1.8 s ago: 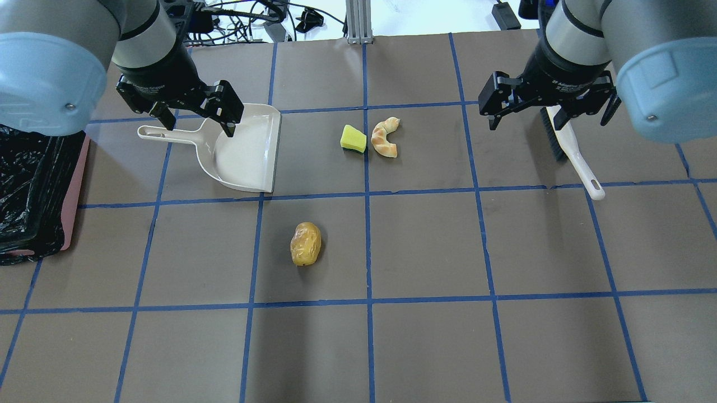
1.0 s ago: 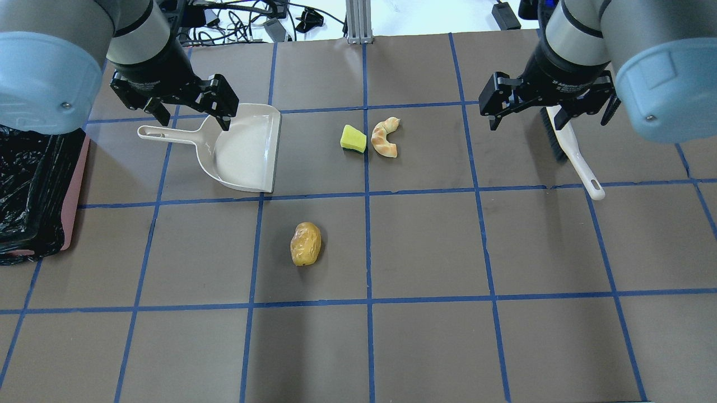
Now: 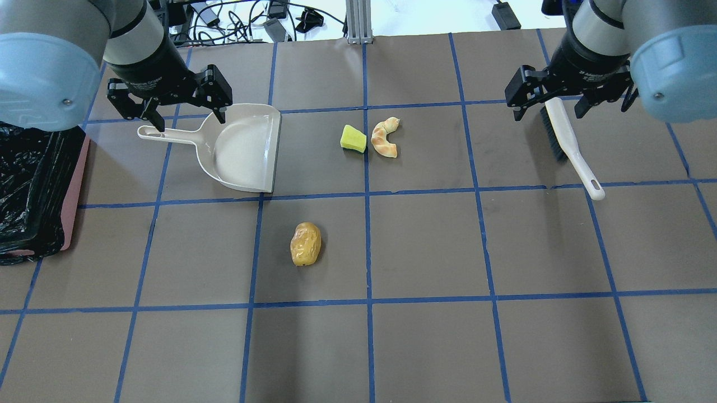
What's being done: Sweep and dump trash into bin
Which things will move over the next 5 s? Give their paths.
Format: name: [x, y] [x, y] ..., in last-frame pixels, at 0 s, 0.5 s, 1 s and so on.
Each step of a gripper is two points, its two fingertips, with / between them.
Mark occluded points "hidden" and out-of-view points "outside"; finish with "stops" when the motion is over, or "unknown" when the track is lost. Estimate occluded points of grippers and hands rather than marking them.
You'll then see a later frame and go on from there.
robot's left gripper: [167, 129]/[222, 120] [149, 133]/[197, 107] [115, 158]/[158, 127] [121, 146]/[151, 111] [137, 138]/[150, 102] [152, 134]/[162, 99] [162, 140]/[170, 108] [167, 145]/[176, 115] [172, 152]/[180, 125] [176, 148]/[181, 132] [177, 143]/[180, 132]
robot's right gripper: [516, 116]/[573, 114] [522, 115]/[576, 112] [553, 119]/[605, 115] [568, 135]/[616, 131] [568, 158]/[613, 154] [561, 165]/[605, 161] [559, 171]/[600, 168] [565, 177]/[604, 174] [564, 185]/[601, 181] [568, 184]/[600, 180] [576, 184]/[596, 182]

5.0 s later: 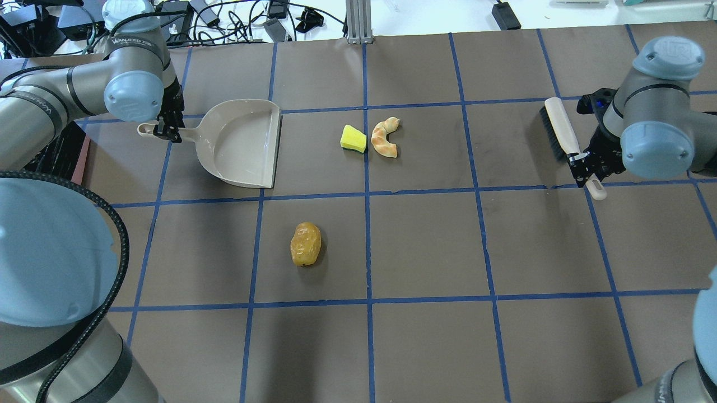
beige dustpan: [227, 141] [230, 127] [252, 119] [272, 137] [286, 146] [294, 149] [300, 147] [306, 144] [314, 143] [323, 141] [337, 139]
white hand brush with black bristles: [569, 143] [567, 139] [559, 130] [508, 124] [446, 136] [412, 153] [398, 152] [385, 151] [364, 150] [337, 150] [340, 147]
yellow sponge piece: [353, 139] [353, 139] [353, 139] [353, 139] [353, 139] [353, 139] [352, 138] [351, 137] [332, 136] [326, 128] hidden
curved croissant piece: [385, 137] [385, 137] [385, 137] [385, 137] [385, 137] [385, 137] [380, 137] [375, 137] [357, 138] hidden hidden
robot's left gripper: [177, 142]/[180, 131] [178, 132]/[180, 120] [202, 127]/[202, 116] [221, 141]/[221, 130] [236, 147]/[237, 136] [246, 148]/[246, 138] [255, 149]/[255, 138] [257, 143]/[257, 133] [264, 144]/[264, 134] [273, 142]/[273, 131] [288, 137]/[290, 126]
robot's right gripper: [577, 184]/[595, 182] [575, 181]/[588, 180] [564, 172]/[576, 172] [504, 165]/[517, 166] [439, 177]/[451, 179] [404, 196]/[416, 198] [397, 181]/[409, 183] [381, 189]/[393, 191] [359, 191]/[370, 193] [330, 190]/[343, 192] [332, 187]/[344, 189]

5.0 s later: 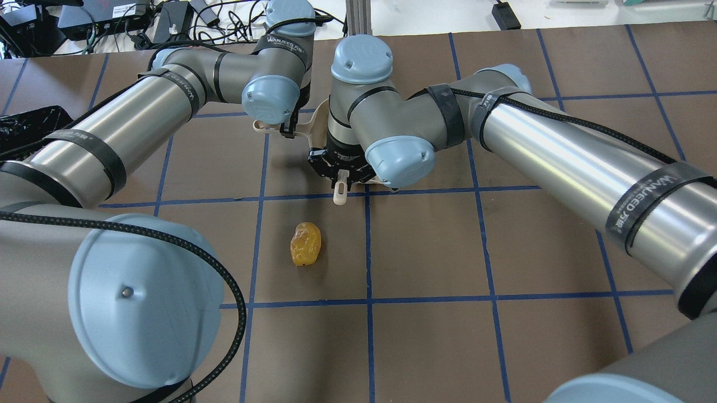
beige dustpan: [338, 139] [329, 126] [308, 113] [264, 121] [228, 146] [219, 183] [217, 199] [225, 215] [235, 232] [253, 236] [267, 236]
white hand brush with black bristles: [341, 147] [361, 148] [384, 162] [391, 214] [375, 257] [364, 281] [356, 291] [350, 296] [344, 301] [327, 288] [317, 276]
yellow sponge piece: hidden [336, 113] [315, 98] [274, 107] [240, 133] [231, 168] [228, 183] [234, 199] [243, 215] [259, 219] [266, 216]
curved croissant piece: hidden hidden [341, 109] [299, 117] [265, 143] [256, 178] [254, 194] [262, 209] [271, 223] [287, 222] [297, 216]
robot's left gripper: [289, 137]/[291, 126] [279, 128]/[281, 117] [257, 118]/[259, 106] [211, 121]/[214, 109] [167, 142]/[172, 131] [161, 180]/[166, 170] [163, 203]/[166, 191] [166, 207]/[168, 194] [178, 238]/[180, 225] [198, 244]/[199, 231] [211, 244]/[212, 230]
robot's right gripper: [334, 186]/[346, 188] [354, 188]/[368, 189] [378, 205]/[391, 207] [390, 250]/[404, 252] [367, 291]/[381, 293] [359, 313]/[373, 314] [352, 322]/[366, 322] [340, 340]/[354, 341] [334, 348]/[349, 350] [317, 336]/[331, 338] [303, 319]/[316, 322]

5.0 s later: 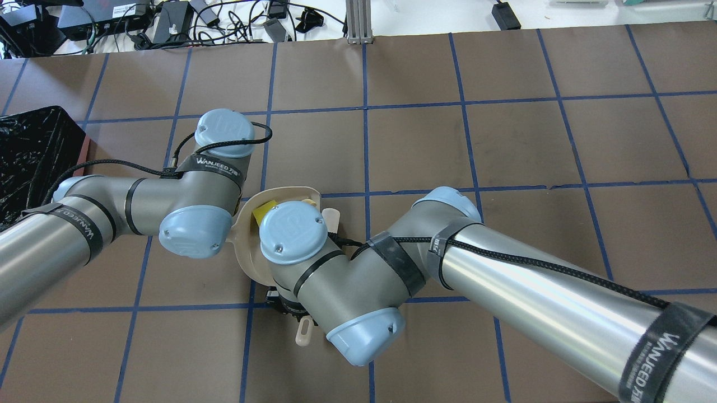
beige dustpan: [268, 236] [286, 231] [299, 229] [311, 226] [283, 203] [243, 179] [177, 160] [111, 141] [54, 130] [19, 123] [3, 129]
white hand brush with black bristles: [316, 275] [310, 270] [321, 268] [334, 265] [379, 232] [430, 198] [490, 171] [549, 143] [573, 136] [578, 141] [581, 144]
yellow sponge piece: [267, 216] hidden hidden hidden hidden [243, 165] [179, 147] [115, 128] [58, 118] [20, 111] [5, 109]
curved croissant piece: [298, 215] hidden hidden hidden hidden [266, 175] [200, 158] [135, 141] [78, 130] [38, 123] [11, 128]
golden-brown potato: hidden hidden hidden hidden hidden [260, 198] [188, 183] [116, 169] [57, 158] [17, 149] [2, 147]
robot's left gripper: [212, 243]/[214, 229] [233, 233]/[235, 219] [249, 225]/[252, 211] [250, 224]/[255, 211] [236, 213]/[241, 200] [191, 178]/[196, 165] [126, 157]/[131, 144] [48, 143]/[55, 130] outside outside outside
robot's right gripper: [302, 318]/[316, 321] [293, 313]/[306, 315] [316, 323]/[331, 325] [339, 319]/[355, 320] [371, 287]/[385, 286] [427, 236]/[441, 234] [507, 197]/[521, 196] [563, 182]/[576, 181] [581, 179]/[594, 178] [584, 182]/[596, 181] [589, 186]/[601, 185]

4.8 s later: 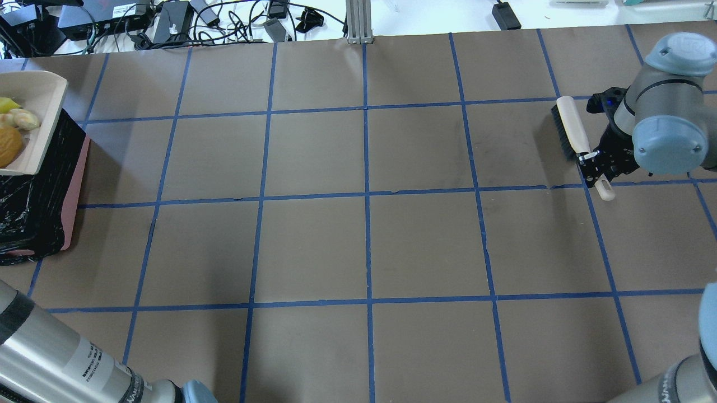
beige dustpan: [3, 122] [2, 138] [2, 144] hidden hidden [1, 123] [3, 130] [2, 137] hidden hidden hidden
curved croissant piece: [18, 121] [3, 137] hidden hidden hidden hidden [22, 160] [36, 155] stops
golden-brown potato: [2, 147] hidden hidden hidden hidden [5, 186] hidden hidden hidden hidden hidden
robot's right gripper: [588, 185]/[601, 183] [588, 186]/[600, 185] [587, 185]/[599, 183] [586, 181]/[598, 180] [586, 180]/[598, 179] [587, 176]/[599, 175] [586, 175]/[601, 174] [584, 175]/[603, 173] [579, 170]/[615, 166] [580, 160]/[624, 155] [589, 147]/[636, 141]

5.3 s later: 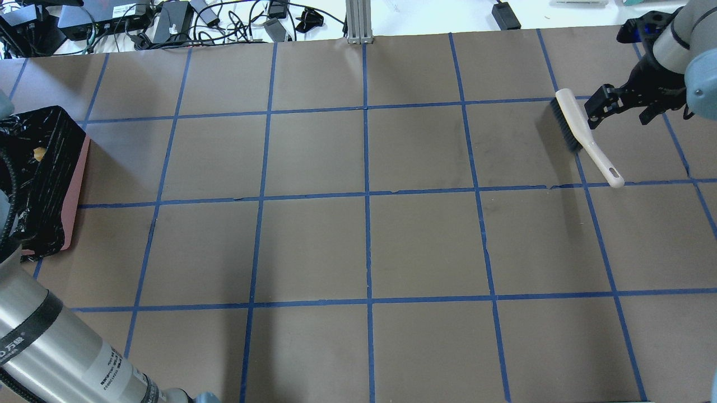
beige dustpan: hidden hidden hidden hidden hidden hidden [11, 107] [42, 96] [108, 86] [168, 89] [198, 95]
robot's left gripper: outside outside outside outside outside outside outside outside [40, 77]/[46, 64] [115, 95]/[118, 84] [158, 120]/[161, 110]
robot's right gripper: [591, 126]/[639, 122] [565, 105]/[615, 98] [545, 111]/[596, 103] [541, 121]/[592, 114] [523, 126]/[575, 120] [517, 129]/[575, 125] [475, 139]/[533, 136] [468, 147]/[525, 144] [488, 136]/[546, 129] [487, 136]/[545, 129] [495, 137]/[552, 131]

